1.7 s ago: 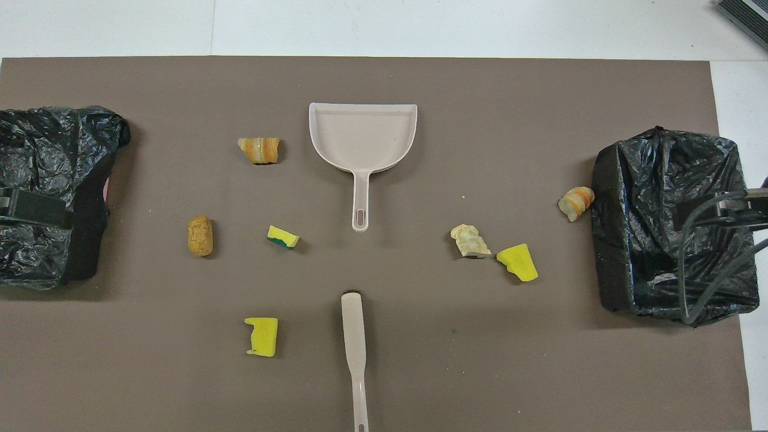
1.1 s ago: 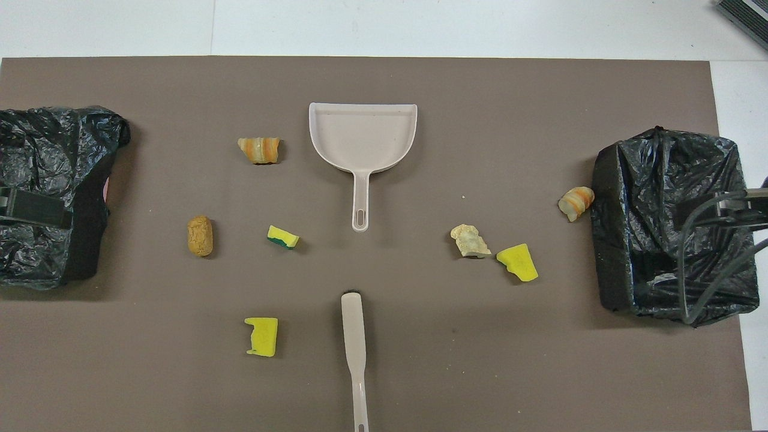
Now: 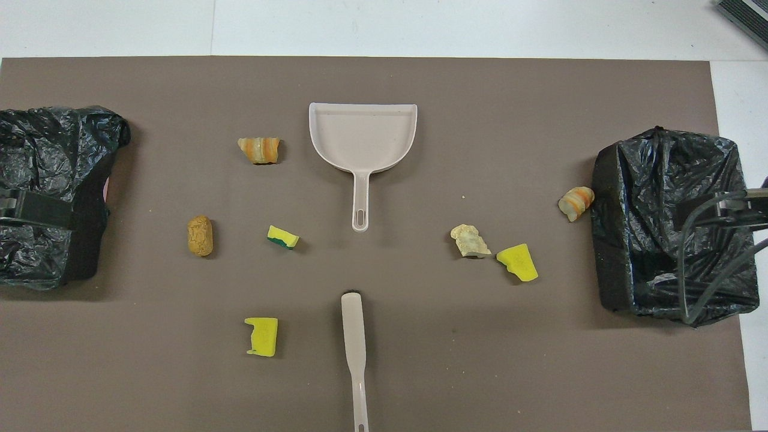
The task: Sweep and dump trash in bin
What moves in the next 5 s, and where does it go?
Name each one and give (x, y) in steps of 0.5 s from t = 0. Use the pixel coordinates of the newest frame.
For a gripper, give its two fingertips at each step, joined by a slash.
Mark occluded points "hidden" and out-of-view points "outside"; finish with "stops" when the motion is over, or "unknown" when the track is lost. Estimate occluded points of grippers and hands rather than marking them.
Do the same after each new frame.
robot's left gripper: (68, 220)/outside (70, 223)/outside (79, 227)/(5, 222) (140, 248)/(68, 246) (250, 285)/(186, 285) (296, 311)/(237, 311) (339, 347)/(283, 350) (362, 377)/(311, 379) (372, 394)/(323, 397) (375, 400)/(327, 403) (377, 401)/(330, 404)
robot's right gripper: (751, 222)/(680, 222) (751, 222)/(680, 222) (751, 222)/(680, 222) (751, 222)/(680, 222) (762, 227)/(689, 226) (635, 195)/(576, 195) (514, 198)/(460, 195) (443, 190)/(395, 186) (391, 196)/(346, 193) (374, 202)/(351, 201) (375, 204)/(354, 203)

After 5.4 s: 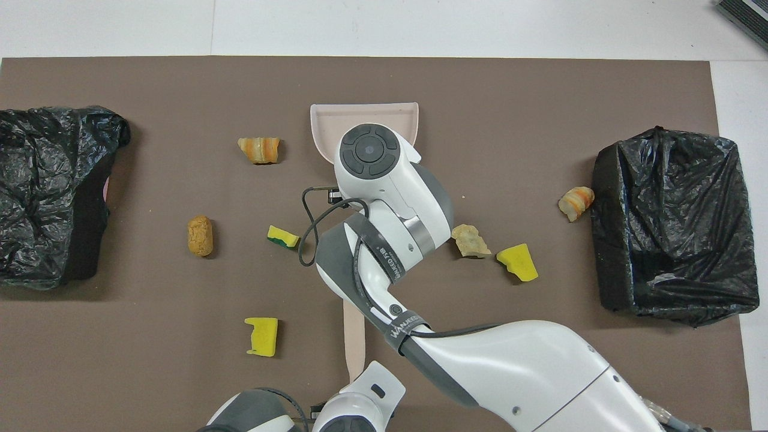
beige dustpan: (365, 146) (396, 125) (429, 122) (411, 180) (415, 206) (404, 214) (404, 237) (402, 243) (410, 249) (404, 251) (401, 252)
beige hand brush: (355, 359) (348, 357) (315, 343) (247, 321) (220, 335) (227, 361) (249, 374) (266, 366) (273, 334) (269, 297) (255, 271)
notched yellow sponge piece: (263, 336) (263, 336) (263, 336) (263, 336) (263, 336) (263, 336) (263, 336) hidden (281, 295) (285, 263) (279, 250)
robot's left gripper: (367, 401)/(343, 403) (363, 401)/(349, 402) (332, 383)/(318, 386) (262, 353)/(248, 359) (243, 363)/(229, 371) (254, 381)/(243, 392) (287, 389)/(279, 402) (309, 375)/(302, 388) (317, 348)/(311, 360) (310, 308)/(302, 320) (284, 293)/(273, 302)
robot's right gripper: (374, 204)/(359, 204) (402, 180)/(385, 181) (479, 178)/(464, 185) (475, 223)/(462, 234) (480, 247)/(468, 258) (473, 250)/(461, 263) (486, 238)/(483, 254) (476, 235)/(475, 250) (485, 226)/(488, 241) (476, 230)/(478, 245) (475, 231)/(477, 246)

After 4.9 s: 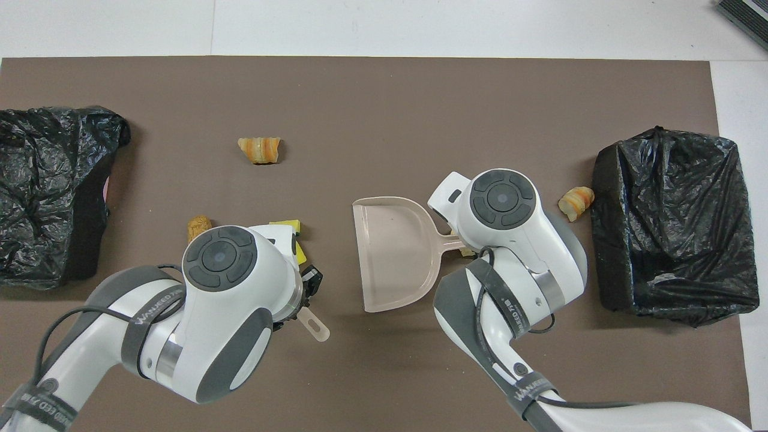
beige hand brush: (272, 281) (211, 248) (170, 231) (168, 239) (188, 246) (225, 254) (273, 267) (320, 284) (342, 284) (335, 269) (280, 236)
notched yellow sponge piece: (286, 251) (264, 247) (260, 246) (260, 246) (264, 246) (282, 246) (330, 254) (372, 264) (391, 266) stops
yellow and green sponge piece: (286, 228) (286, 224) (286, 223) (286, 223) (287, 222) (295, 218) (319, 221) (378, 226) (394, 228) stops
brown nugget: (200, 236) hidden (200, 236) (200, 236) (215, 237) (249, 245) (298, 258) hidden (359, 277) stops
robot's left gripper: (301, 299)/(290, 309) (232, 275)/(219, 282) (178, 262)/(164, 265) (176, 274)/(163, 276) (197, 280)/(183, 281) (227, 287)/(213, 286) (274, 302)/(261, 300) (319, 324)/(306, 321) (338, 325)/(325, 321) (333, 309)/(319, 306) (274, 274)/(262, 270)
robot's right gripper: (475, 230)/(477, 246) (475, 231)/(477, 246) (474, 231)/(476, 246) (475, 232)/(476, 247) (465, 239)/(465, 254) stops

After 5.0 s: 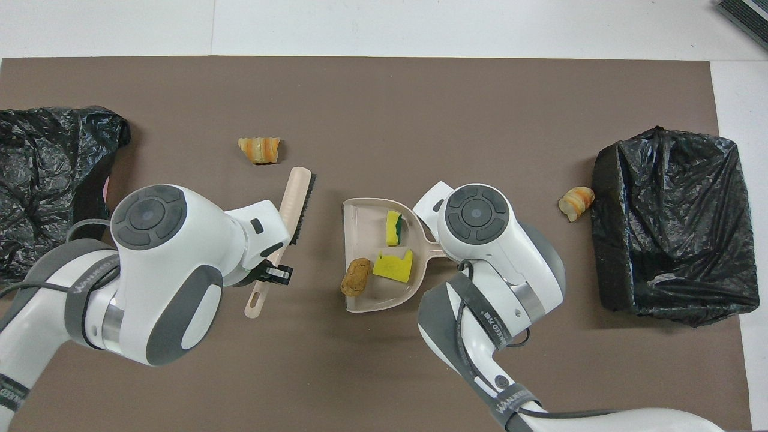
beige hand brush: (280, 236) (216, 205) (194, 168) (193, 143) (203, 151) (217, 174) (237, 207) (263, 235) (305, 261) (335, 276) (326, 258)
striped croissant piece: (259, 150) (259, 150) (259, 150) (259, 150) (262, 152) (275, 164) (294, 197) (321, 223) (355, 236) (380, 245) (380, 245)
robot's left gripper: (274, 274)/(262, 270) (203, 241)/(191, 236) (177, 200)/(165, 194) (166, 168)/(156, 160) (176, 177)/(167, 167) (187, 198)/(180, 187) (204, 230)/(198, 220) (236, 261)/(229, 251) (290, 297)/(281, 289) (326, 311)/(315, 306) (327, 297)/(314, 293)

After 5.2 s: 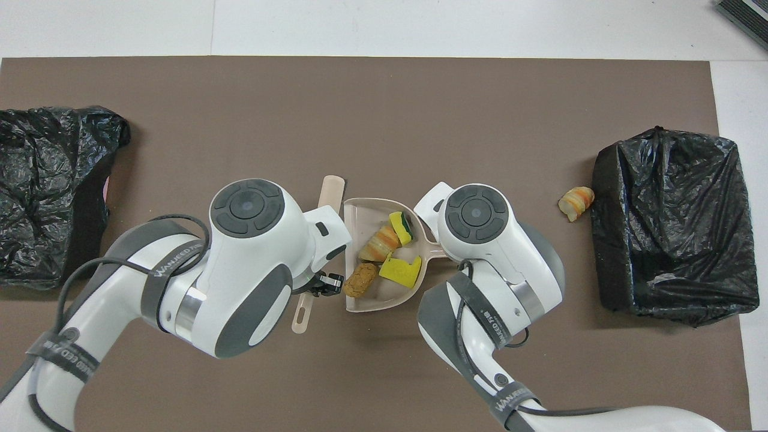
beige dustpan: (388, 253) (404, 238) (441, 223) (501, 207) (601, 196) (690, 196) (737, 213) (746, 222) (767, 219) (767, 217) (763, 212)
beige hand brush: (318, 248) (296, 280) (314, 336) (334, 362) (346, 375) (349, 379) (353, 381) (361, 385) stops
notched yellow sponge piece: (401, 271) (416, 256) (456, 243) (517, 227) (615, 218) (703, 220) (742, 239) (713, 251) (709, 260) (709, 270) (713, 274)
yellow and green sponge piece: (401, 228) (420, 213) (457, 196) (515, 176) (612, 164) (705, 166) (751, 187) (726, 195) (749, 193) (740, 192) (733, 188)
brown nugget: (361, 280) (375, 264) (411, 253) (470, 239) (568, 228) (655, 228) (693, 249) (659, 277) stops
striped croissant piece: (380, 245) (397, 228) (433, 214) (490, 196) (586, 185) (675, 184) (717, 203) (686, 217) stops
robot's left gripper: (315, 288)/(302, 285) (300, 320)/(285, 320) (317, 381)/(303, 381) (343, 411)/(329, 411) (356, 424)/(343, 424) (359, 426)/(346, 427) (361, 428)/(348, 429) (373, 426)/(337, 430) (388, 410)/(339, 416) (358, 342)/(307, 353) (328, 300)/(272, 306)
robot's right gripper: (463, 241)/(464, 256) (482, 229)/(482, 244) (528, 210)/(529, 227) (594, 188)/(596, 205) (704, 178)/(706, 196) outside outside outside outside outside outside

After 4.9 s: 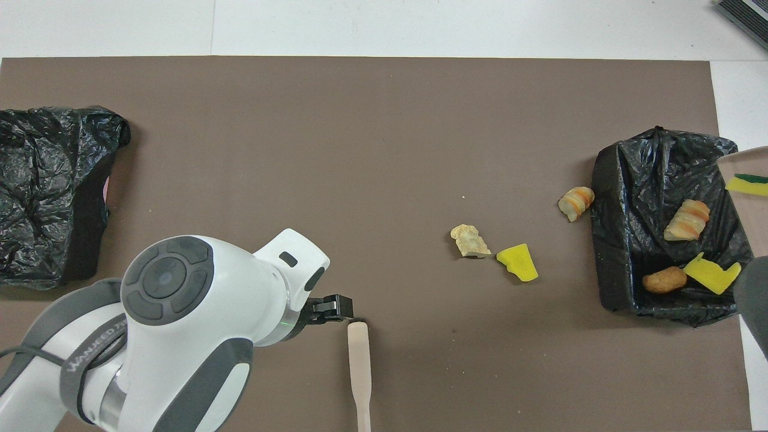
beige dustpan: (767, 211) (750, 213) (759, 214) (695, 218) (614, 204) (539, 181) (458, 166) (395, 158) (368, 153) (354, 151) (354, 151)
yellow and green sponge piece: (750, 185) (693, 194) (676, 197) hidden (676, 197) hidden (676, 197) stops
robot's left gripper: (337, 312)/(283, 320) (289, 268)/(230, 268) (206, 226)/(141, 218) (140, 214)/(71, 204) (120, 206)/(49, 196) stops
robot's right gripper: outside outside outside outside (722, 233)/(713, 251) (608, 246)/(592, 256) (492, 238)/(476, 243) (391, 226)/(375, 225) (361, 219)/(347, 219) (374, 205)/(332, 204) (400, 212)/(352, 210)

